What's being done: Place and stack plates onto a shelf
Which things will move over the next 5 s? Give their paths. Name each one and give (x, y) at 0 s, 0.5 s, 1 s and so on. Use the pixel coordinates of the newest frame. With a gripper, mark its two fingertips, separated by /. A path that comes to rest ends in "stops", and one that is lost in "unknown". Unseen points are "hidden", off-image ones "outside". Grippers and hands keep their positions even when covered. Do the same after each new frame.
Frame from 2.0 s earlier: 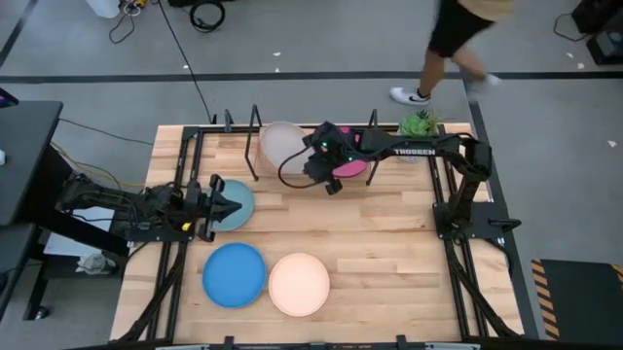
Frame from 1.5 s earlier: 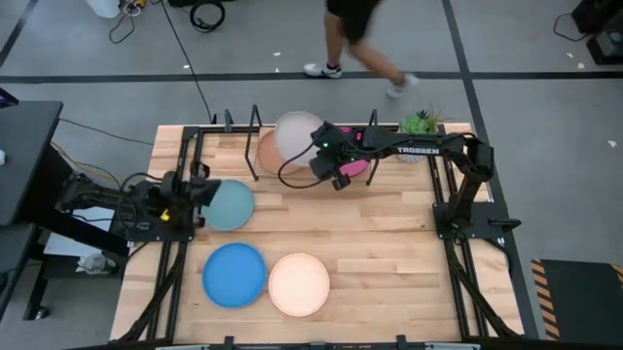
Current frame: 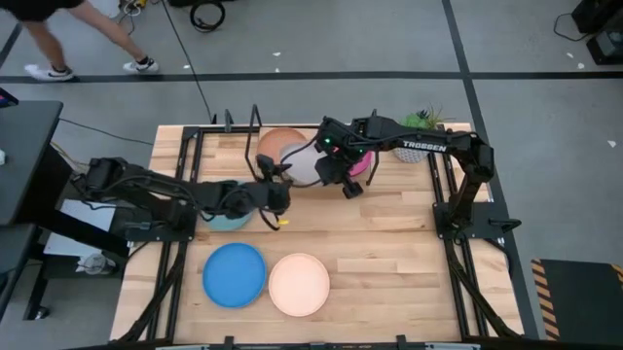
light gray plate: (304, 165) (301, 173) (298, 167) (291, 157) (288, 152) (287, 151) (283, 150) stops
robot's left gripper: (292, 165)/(295, 178) (298, 176)/(298, 183) (296, 179)/(296, 183) (288, 168)/(290, 171) (285, 157)/(287, 162) (292, 163)/(296, 174) (297, 172)/(301, 182) (302, 153)/(308, 162) (303, 150)/(309, 159) (300, 146)/(306, 154) (290, 167)/(295, 177)
robot's right gripper: (323, 187)/(323, 186) (323, 193)/(322, 193) (318, 182)/(315, 175) (311, 142)/(311, 131) (316, 140)/(316, 129) (321, 146)/(321, 135) (323, 148)/(323, 137) (322, 151)/(321, 140) (321, 153)/(321, 142) (321, 156)/(320, 145) (328, 162)/(327, 152)

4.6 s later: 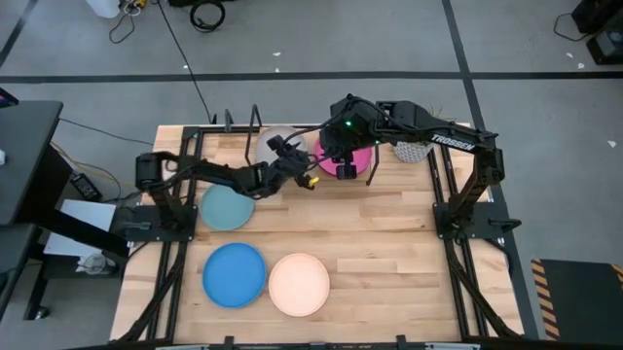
teal plate: (227, 204) (227, 204) (227, 204) (228, 204) (227, 203) (234, 206) (275, 203) (286, 156) (281, 148) stops
robot's left gripper: (301, 144)/(307, 152) (287, 175)/(291, 185) (270, 221)/(273, 232) (250, 217)/(255, 226) (246, 212)/(251, 219) (247, 223)/(248, 224) (279, 230)/(279, 230) (293, 182)/(294, 183) (286, 168)/(287, 172) (292, 178)/(294, 188) (270, 161)/(274, 168)
robot's right gripper: (321, 156)/(320, 145) (328, 166)/(327, 156) (330, 186)/(331, 178) (329, 217)/(329, 209) (338, 236)/(337, 227) (345, 241)/(344, 232) (348, 241)/(346, 232) (348, 241)/(346, 232) (349, 241)/(347, 233) (354, 239)/(353, 231) (353, 238)/(352, 230)

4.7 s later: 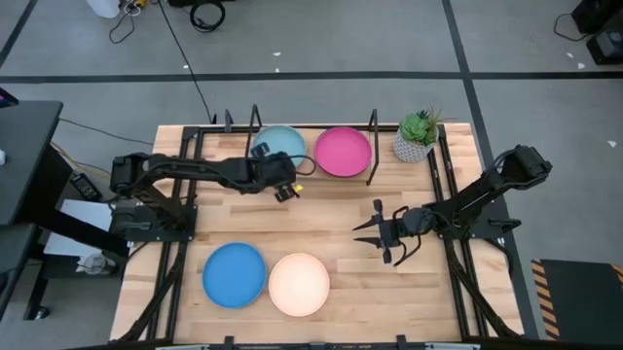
blue plate: (234, 275) (234, 275) (234, 275) (234, 275) (234, 275) (234, 274) (235, 273) (236, 272) (236, 272) (239, 260) (303, 201)
robot's left gripper: (282, 163)/(287, 172) (271, 159)/(275, 166) (283, 223)/(286, 230) (256, 283)/(262, 288) (255, 293)/(262, 299) (250, 296)/(254, 300) (278, 269)/(278, 269) (258, 283)/(265, 292) (253, 288)/(260, 296) (253, 286)/(253, 286) (292, 229)/(292, 230)
robot's right gripper: (354, 238)/(352, 230) (353, 239)/(352, 230) (354, 239)/(352, 231) (351, 233)/(349, 225) (353, 239)/(350, 231) (358, 249)/(354, 242) (364, 250)/(360, 243) stops

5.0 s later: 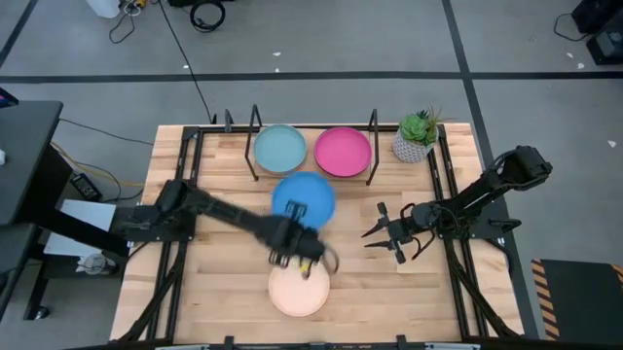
blue plate: (303, 201) (327, 158) (342, 149) stops
pale peach plate: (299, 284) (299, 284) (299, 284) (299, 284) (299, 284) (297, 281) (289, 254) (285, 183) (282, 142) (280, 145) (278, 147)
robot's left gripper: (292, 229)/(292, 230) (311, 183)/(311, 183) (325, 167)/(324, 170) (299, 219)/(296, 227) (277, 284)/(274, 291) (276, 290)/(269, 299) (273, 282)/(273, 282) (285, 199)/(284, 200) (281, 166)/(281, 167) (281, 169)/(281, 174) (305, 150)/(308, 158)
robot's right gripper: (364, 246)/(361, 238) (362, 241)/(360, 233) (361, 236)/(359, 228) (360, 233)/(359, 225) (360, 233)/(359, 225) (360, 235)/(359, 226) (360, 235)/(359, 227) (359, 240)/(358, 232) (360, 238)/(359, 230) (367, 229)/(366, 223) (373, 225)/(372, 220)

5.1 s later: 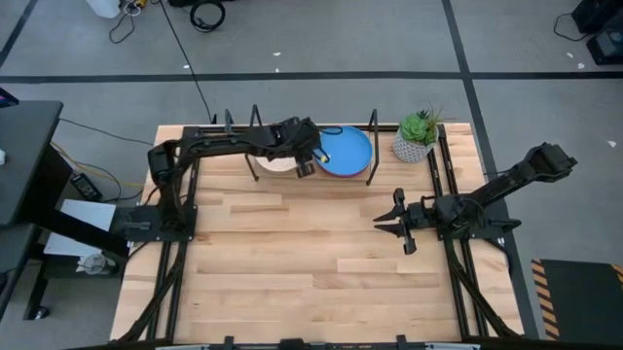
robot's left gripper: (308, 143)/(310, 151) (307, 137)/(310, 144) (308, 135)/(311, 142) (313, 131)/(315, 139) (297, 148)/(299, 156) (268, 146)/(272, 153) (274, 156)/(273, 164) (285, 147)/(285, 156) (273, 168)/(275, 177) (265, 194)/(265, 204) (246, 208)/(245, 218)
robot's right gripper: (374, 225)/(373, 221) (374, 226)/(373, 222) (374, 226)/(373, 221) (375, 224)/(374, 219) (378, 209)/(377, 206) (380, 207)/(379, 205) (380, 207)/(380, 204) (383, 205)/(383, 202) stops

